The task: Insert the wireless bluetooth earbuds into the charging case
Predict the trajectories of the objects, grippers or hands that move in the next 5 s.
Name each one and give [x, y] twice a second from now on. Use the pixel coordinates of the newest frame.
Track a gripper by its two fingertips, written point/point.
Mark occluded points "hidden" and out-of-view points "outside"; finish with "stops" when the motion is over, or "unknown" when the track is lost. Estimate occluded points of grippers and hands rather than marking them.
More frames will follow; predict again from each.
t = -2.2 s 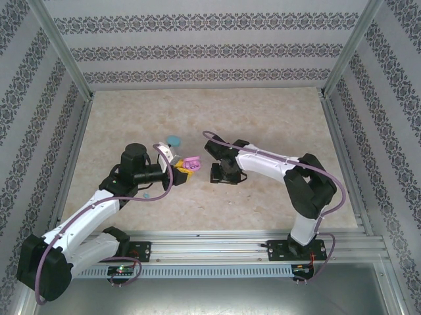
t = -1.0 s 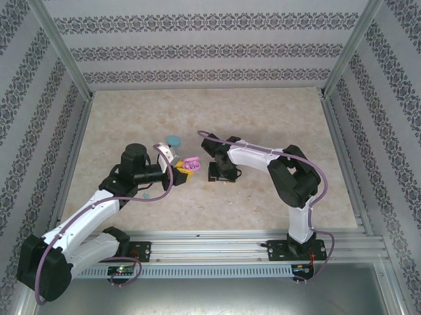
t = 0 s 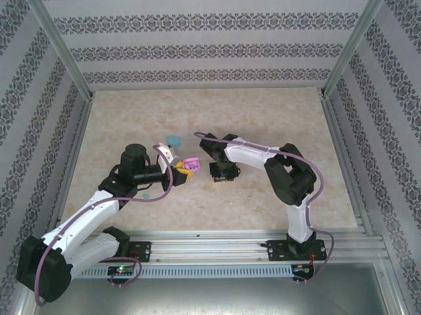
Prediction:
pink earbud: [223, 181] hidden hidden hidden hidden hidden hidden hidden hidden [201, 166] [202, 163]
robot's left gripper: [189, 166]/[191, 172] [189, 166]/[191, 172] [191, 168]/[193, 173] [193, 169]/[195, 174] [194, 170]/[196, 176] [195, 170]/[196, 175] [196, 168]/[197, 173] [197, 167]/[198, 172] stops
robot's right gripper: [221, 180]/[226, 180] [224, 180]/[227, 180] [226, 168]/[228, 168] [204, 170]/[206, 169] [198, 168]/[200, 168] [201, 167]/[202, 167] [198, 166]/[204, 164] [197, 165]/[205, 162] [200, 165]/[209, 162] [209, 153]/[219, 152] [204, 147]/[215, 150]

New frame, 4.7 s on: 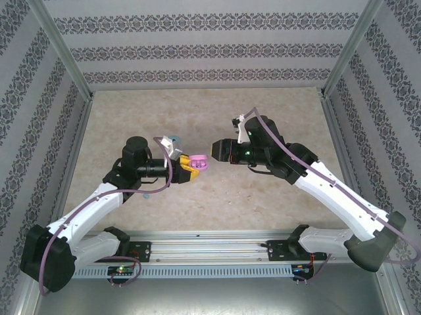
pink charging case: [198, 163] [199, 161] [199, 159] [199, 155] [200, 149] [209, 145] [218, 141] [224, 138] stops
robot's left gripper: [197, 165]/[198, 170] [198, 162]/[199, 168] [198, 159]/[200, 164] [198, 155]/[200, 160] [188, 147]/[196, 163] [163, 134]/[175, 138] [155, 139]/[167, 141] [152, 137]/[164, 138] [147, 130]/[159, 128] [143, 141]/[154, 135] [145, 142]/[155, 137]
robot's right gripper: [212, 150]/[223, 151] [200, 149]/[211, 153] [199, 152]/[208, 159] [199, 153]/[202, 156] [205, 143]/[207, 147] [226, 133]/[228, 137] [223, 134]/[226, 137] [224, 136]/[233, 142] [203, 130]/[215, 131] [173, 134]/[187, 130] [165, 144]/[180, 139]

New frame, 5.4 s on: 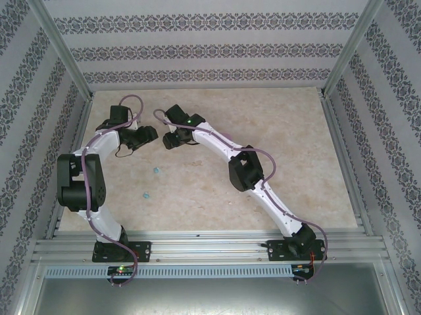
blue charging case: hidden hidden hidden hidden hidden [214, 167] [216, 165] [214, 160] [208, 149] [207, 140] [205, 137]
robot's left gripper: [145, 142]/[155, 137] [146, 146]/[155, 140] [149, 146]/[159, 142] [151, 151]/[161, 148] [162, 147]/[169, 149] [189, 155]/[195, 155] [208, 165]/[213, 163] [213, 162]/[215, 161] [201, 144]/[202, 143] [201, 138]/[202, 136] [201, 136]/[201, 134]
robot's right gripper: [169, 144]/[177, 141] [185, 158]/[192, 154] [210, 192]/[219, 185] [209, 193]/[216, 186] [211, 185]/[216, 178] [212, 174]/[218, 166] [212, 173]/[218, 166] [213, 170]/[223, 161] [228, 149]/[242, 150] [215, 138]/[224, 147] [206, 136]/[209, 141]

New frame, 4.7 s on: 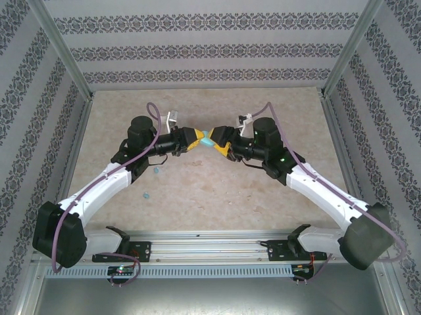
blue charging case: [207, 139] [205, 135] [205, 143] [206, 149] [206, 151] [206, 151] [204, 150] [203, 150] [203, 150] [200, 154] [198, 157]
robot's left gripper: [201, 137]/[202, 135] [200, 134]/[201, 132] [192, 137]/[198, 148] [195, 145]/[198, 164] [200, 146]/[202, 160] [202, 145]/[203, 158] [203, 145]/[203, 157] [203, 146]/[203, 157] [203, 147]/[203, 155] [199, 153]/[198, 161] [198, 157]/[197, 164]
robot's right gripper: [208, 136]/[214, 145] [206, 134]/[208, 139] [206, 136]/[207, 140] [209, 149]/[211, 153] [209, 150]/[211, 154] [208, 150]/[210, 153] [207, 150]/[209, 153] [205, 149]/[207, 152] [204, 145]/[209, 152] [210, 149]/[218, 145] [202, 162]/[211, 153]

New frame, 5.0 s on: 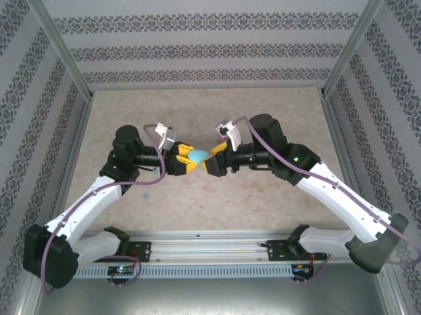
blue charging case: [198, 157] [197, 156] [196, 155] [195, 154] [193, 151] stops
robot's left gripper: [198, 156]/[197, 164] [198, 156]/[197, 163] [197, 155]/[197, 162] [196, 155]/[195, 162] [192, 151]/[192, 157] [192, 151]/[192, 156] [192, 150]/[192, 155] [193, 151]/[192, 156] [193, 151]/[192, 156] [190, 146]/[189, 167] [191, 148]/[190, 162]
robot's right gripper: [202, 163]/[211, 153] [201, 160]/[206, 155] [204, 148]/[209, 145] [208, 140]/[217, 139] [201, 148]/[212, 145] [191, 155]/[203, 146] [194, 151]/[203, 143] [197, 142]/[206, 136] [197, 142]/[199, 141] stops

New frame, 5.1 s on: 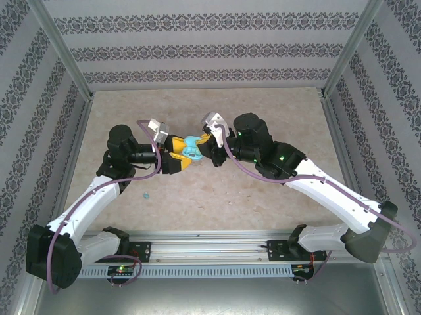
blue charging case: [192, 148] [192, 148] [192, 148] [190, 146] [188, 145] [179, 139] [170, 126] [162, 120] stops
robot's left gripper: [191, 147]/[191, 160] [191, 148]/[191, 158] [191, 150]/[190, 157] [189, 150]/[189, 156] [185, 147]/[186, 153] [175, 144]/[177, 148] [167, 132]/[170, 134] [158, 123]/[163, 125] stops
robot's right gripper: [196, 143]/[197, 142] [196, 143]/[197, 142] [195, 143]/[197, 140] [191, 146]/[199, 136] [188, 142]/[198, 133] [185, 149]/[195, 146] [170, 187]/[179, 185] [146, 199]/[152, 200] [132, 199]/[141, 202] [140, 195]/[148, 199] [147, 190]/[153, 193]

